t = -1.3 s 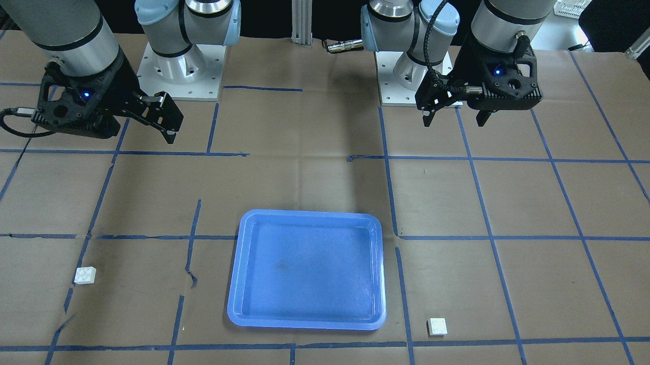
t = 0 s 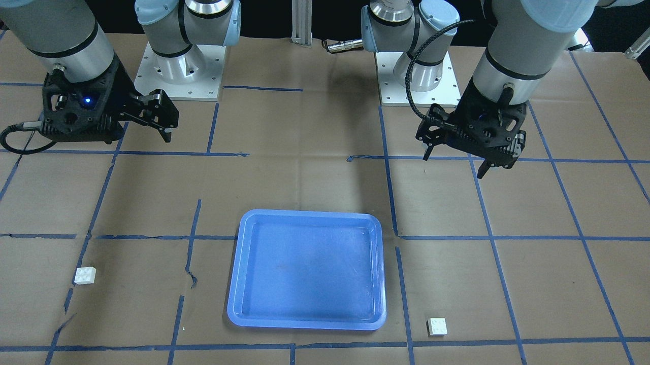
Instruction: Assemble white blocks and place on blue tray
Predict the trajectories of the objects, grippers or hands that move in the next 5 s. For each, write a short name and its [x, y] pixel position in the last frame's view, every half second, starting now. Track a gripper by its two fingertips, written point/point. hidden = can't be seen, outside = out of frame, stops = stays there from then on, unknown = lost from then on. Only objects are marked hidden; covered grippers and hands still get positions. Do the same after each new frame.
white block: [437, 326] [437, 326] [437, 326] [437, 326] hidden hidden hidden hidden hidden [351, 271] [336, 268]
robot's left gripper: [474, 176]/[426, 160] [466, 248]/[428, 216] [451, 307]/[431, 264] [444, 346]/[435, 300] [448, 359]/[444, 315] [443, 351]/[440, 308] [438, 342]/[436, 309] [443, 338]/[441, 321] [424, 313]/[423, 296] [357, 278]/[357, 263] [326, 274]/[326, 259]
robot's right gripper: [167, 139]/[114, 140] [137, 141]/[81, 149] [119, 136]/[67, 163] [78, 146]/[41, 188] [43, 173]/[24, 219] [33, 200]/[17, 245] [53, 231]/[41, 275] [74, 251]/[64, 292] [83, 254]/[75, 293] [87, 253]/[81, 292] [90, 259]/[86, 285]

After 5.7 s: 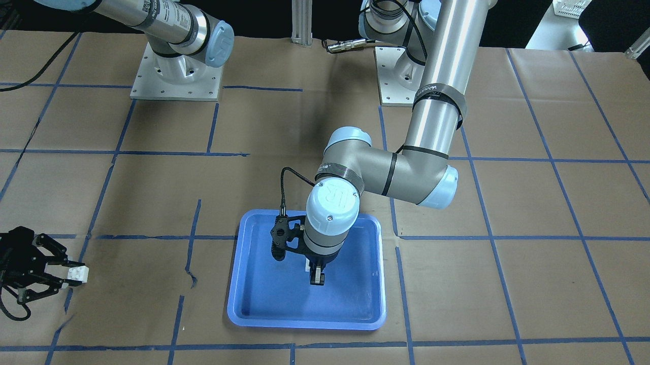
white block: [78, 274] [74, 266] [100, 253] [144, 246] [193, 259] [231, 263] [268, 267] [285, 266] [291, 262] [295, 259] [296, 262]
robot's left gripper: [313, 272]/[314, 257] [311, 278]/[313, 252] [310, 279]/[313, 245] [335, 251]/[334, 214] [382, 198]/[370, 159] [415, 157]/[383, 120] [445, 126]/[395, 110] [459, 118]/[407, 111] [477, 106]/[424, 103] [485, 99]/[433, 99] [483, 99]/[431, 99]
robot's right gripper: [82, 267]/[79, 282] [74, 262]/[68, 278] [110, 241]/[104, 257] [147, 239]/[141, 255] [199, 252]/[193, 268] [258, 258]/[254, 274] [284, 260]/[282, 274] [293, 262]/[292, 276] [299, 258]/[298, 271] stops

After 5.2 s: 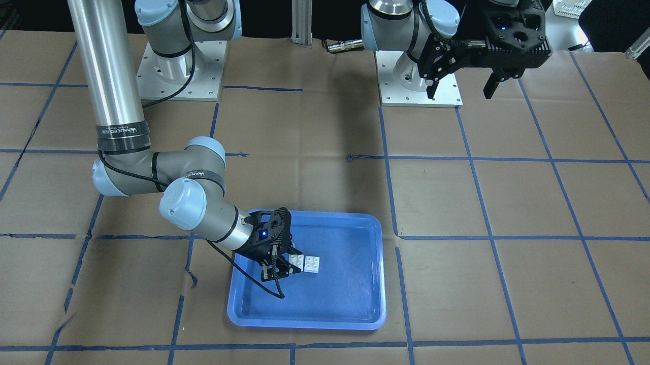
robot's left gripper: [482, 98]/[430, 97] [480, 107]/[429, 105] [458, 113]/[408, 109] [459, 114]/[409, 110] [462, 114]/[412, 111] stops
robot's right gripper: [300, 256]/[299, 270] [300, 257]/[299, 271] [300, 257]/[298, 270] [300, 257]/[298, 271] [300, 257]/[299, 270] [301, 257]/[299, 270] [301, 256]/[299, 270] [302, 251]/[299, 273] [304, 248]/[301, 274] [301, 245]/[296, 278] [275, 233]/[264, 270]

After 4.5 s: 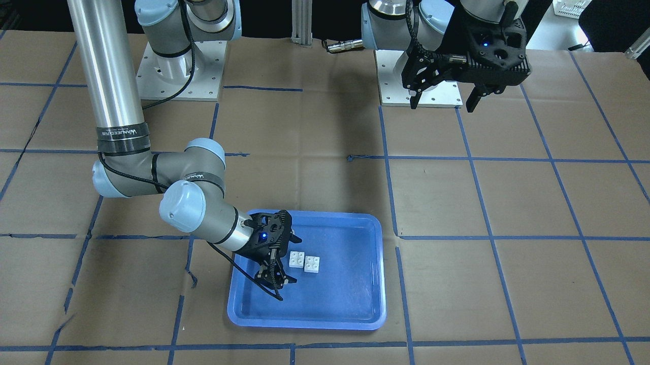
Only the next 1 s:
robot's right gripper: [300, 244]/[295, 279] [270, 230]/[258, 267] [201, 202]/[161, 229]

